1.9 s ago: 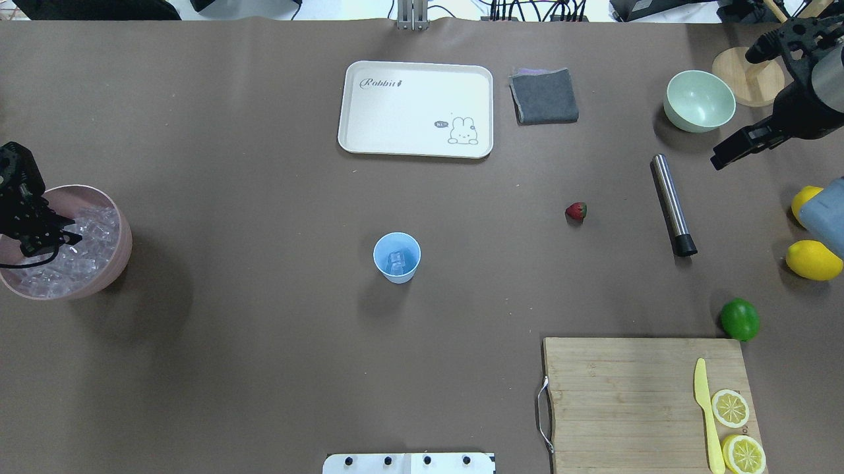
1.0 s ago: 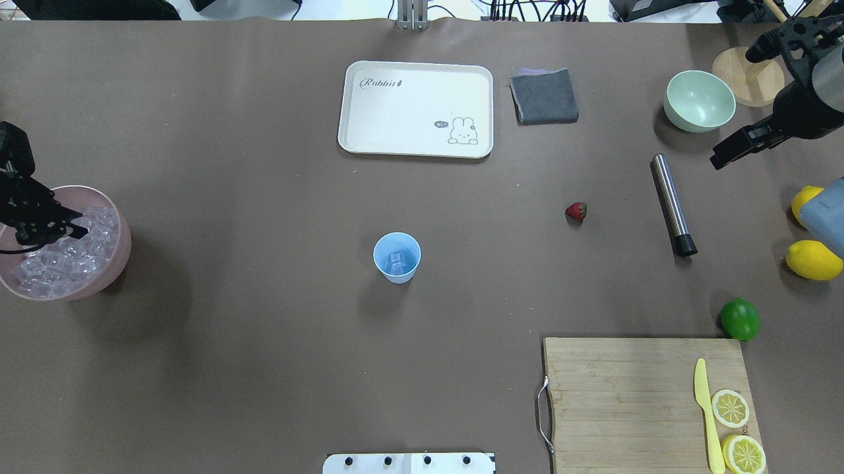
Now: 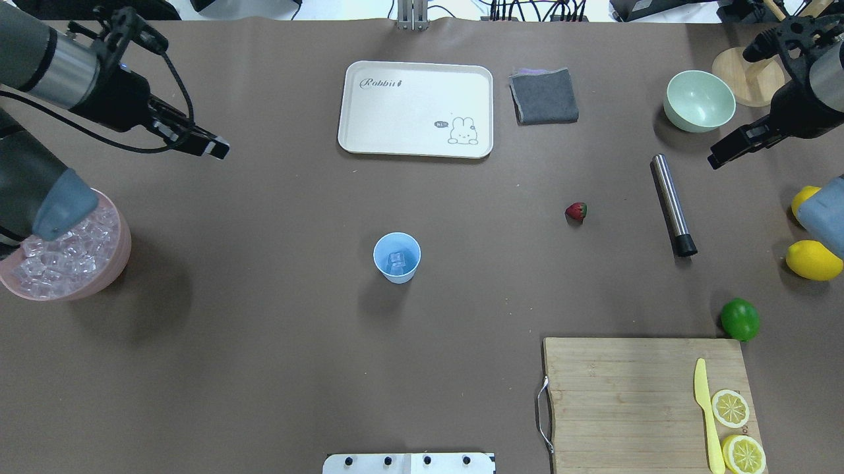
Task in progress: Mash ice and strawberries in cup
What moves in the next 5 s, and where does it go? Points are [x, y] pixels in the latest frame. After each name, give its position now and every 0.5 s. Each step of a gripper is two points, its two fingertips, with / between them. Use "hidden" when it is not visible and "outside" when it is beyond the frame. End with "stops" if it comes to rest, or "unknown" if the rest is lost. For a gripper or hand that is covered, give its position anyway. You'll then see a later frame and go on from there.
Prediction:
clear ice cube: [223, 145] [319, 178] [372, 210] [391, 232] [400, 244] [399, 251] [397, 257] stops
robot's left gripper: [218, 147]/[227, 156] [312, 178]/[323, 186] [367, 210]/[379, 218] [387, 233]/[400, 241] [391, 243]/[403, 252] [388, 239]/[412, 257] [363, 215]/[399, 240] [282, 167]/[315, 193] [184, 132]/[215, 162] [45, 100]/[76, 129] outside
robot's right gripper: [713, 163]/[762, 143] [713, 162]/[762, 142] [713, 161]/[762, 141] [713, 162]/[763, 141] [713, 162]/[763, 141] [714, 162]/[764, 141] [713, 162]/[762, 141] [707, 162]/[755, 141] [677, 167]/[723, 143] [643, 159]/[688, 133] [626, 156]/[671, 129]

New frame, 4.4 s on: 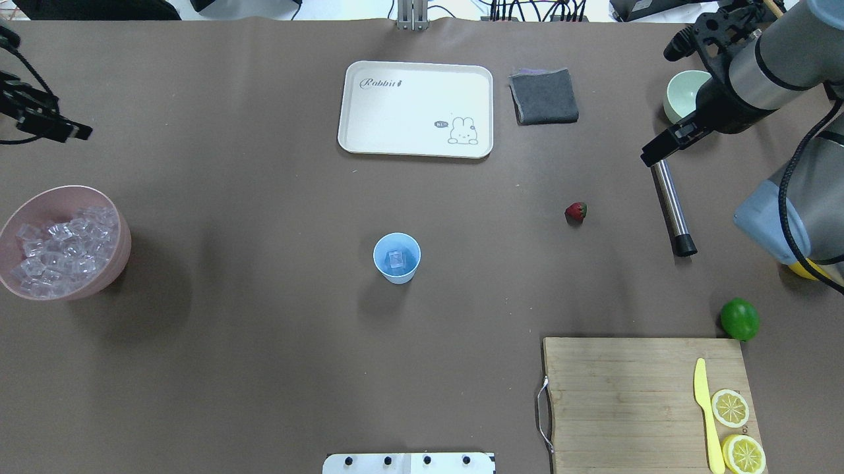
red strawberry: [576, 212] [576, 212] [576, 212] [576, 212] [576, 212] [576, 212] [576, 212] [576, 206] [575, 189] [569, 171] [530, 161]
robot's left gripper: [65, 106]/[96, 135] outside outside outside outside outside outside outside outside outside outside
robot's right gripper: [647, 161]/[692, 135] [630, 156]/[675, 129] [597, 147]/[640, 124] [581, 164]/[624, 148] [569, 189]/[613, 177] [558, 209]/[602, 198] [560, 213]/[594, 204] [562, 215]/[591, 208] [567, 208]/[584, 203] [558, 174]/[575, 170] [521, 152]/[538, 147]

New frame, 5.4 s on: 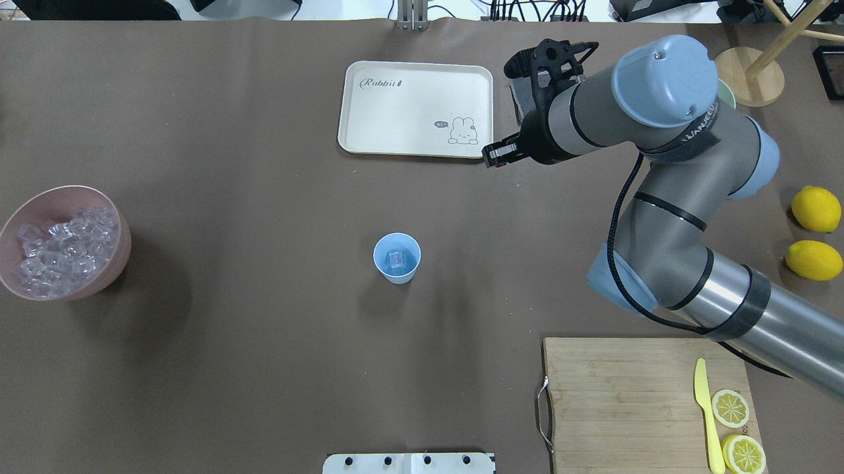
red strawberry: [498, 155] [454, 184] [422, 221] [401, 241] [399, 248] [398, 253] hidden [406, 259] stops
robot's right gripper: [489, 159]/[507, 153] [445, 189]/[462, 182] [415, 226]/[432, 217] [397, 244]/[414, 234] [394, 247]/[411, 237] [379, 255]/[413, 233] [395, 235]/[438, 208] [491, 163]/[534, 147] [599, 108]/[643, 99] [645, 118]/[692, 112] [675, 150]/[724, 144]

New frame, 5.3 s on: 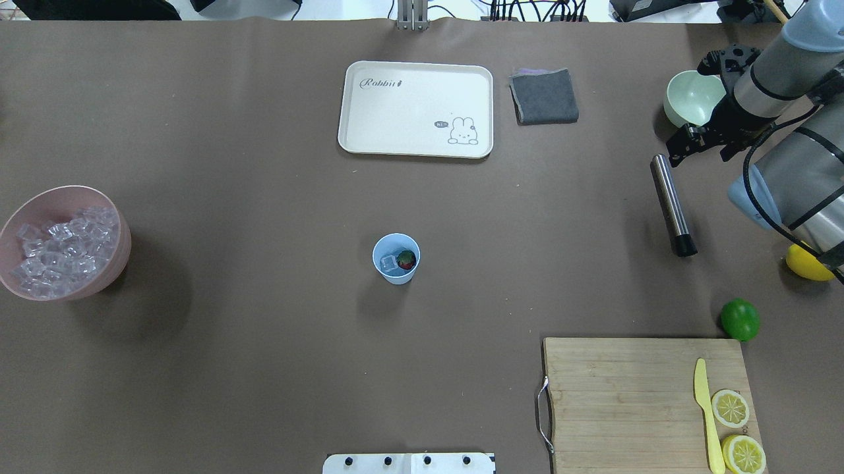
steel muddler with black tip: [674, 205] [674, 205] [674, 205] [674, 205] [674, 205] [674, 205] [680, 199] [687, 171] [667, 130] [645, 92] [610, 75]
robot's right gripper: [673, 161]/[721, 155] [655, 178]/[701, 171] [647, 180]/[692, 173] [648, 180]/[688, 174] [648, 185]/[690, 178] [651, 188]/[689, 181] [660, 184]/[674, 182] [670, 153]/[684, 151] [657, 110]/[672, 108] [629, 67]/[644, 64] [606, 28]/[622, 25]

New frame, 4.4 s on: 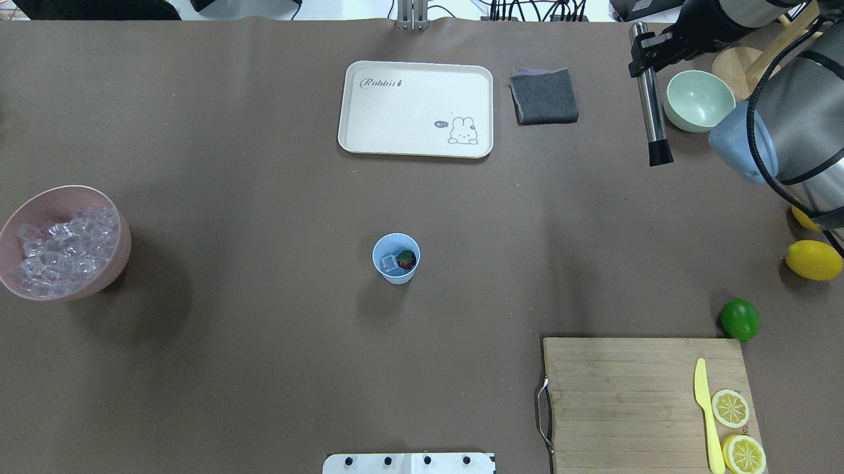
steel muddler with black tip: [650, 95] [615, 77] [580, 60] [535, 49] [484, 64] [455, 93] [440, 124] [426, 155] [413, 169] [400, 180] [392, 191]
robot's right gripper: [634, 74]/[649, 71] [610, 33]/[626, 29] [575, 13]/[591, 9] outside [476, 24]/[493, 20] [432, 84]/[450, 80] [420, 127]/[439, 122] [413, 145]/[431, 139] [387, 153]/[406, 147] [381, 164]/[399, 158] [378, 175]/[395, 168]

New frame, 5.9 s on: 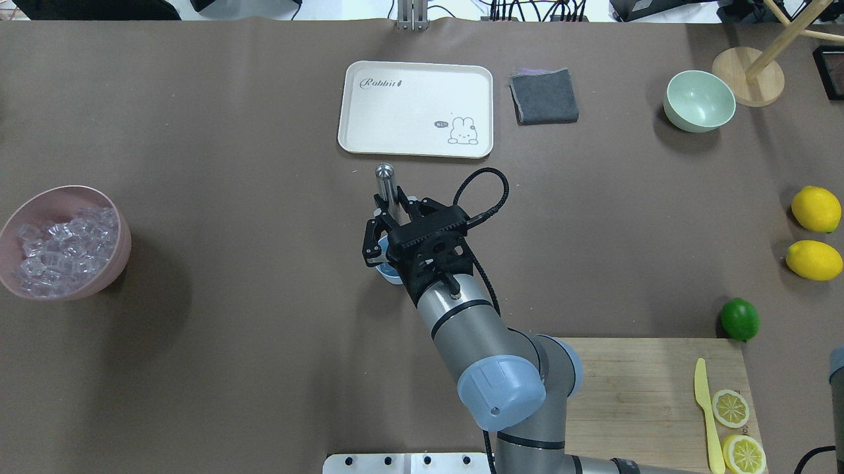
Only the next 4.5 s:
steel muddler with black tip: [390, 213] [390, 211] [389, 208] [392, 180] [390, 193] [388, 205] [386, 219] stops
robot's right gripper: [378, 197]/[395, 190] [378, 201]/[395, 195] [377, 192]/[394, 185] [379, 165]/[396, 158] [379, 172]/[396, 165] [374, 193]/[391, 186] [372, 208]/[388, 201] [374, 209]/[390, 202] [375, 206]/[391, 199] [374, 196]/[390, 188]

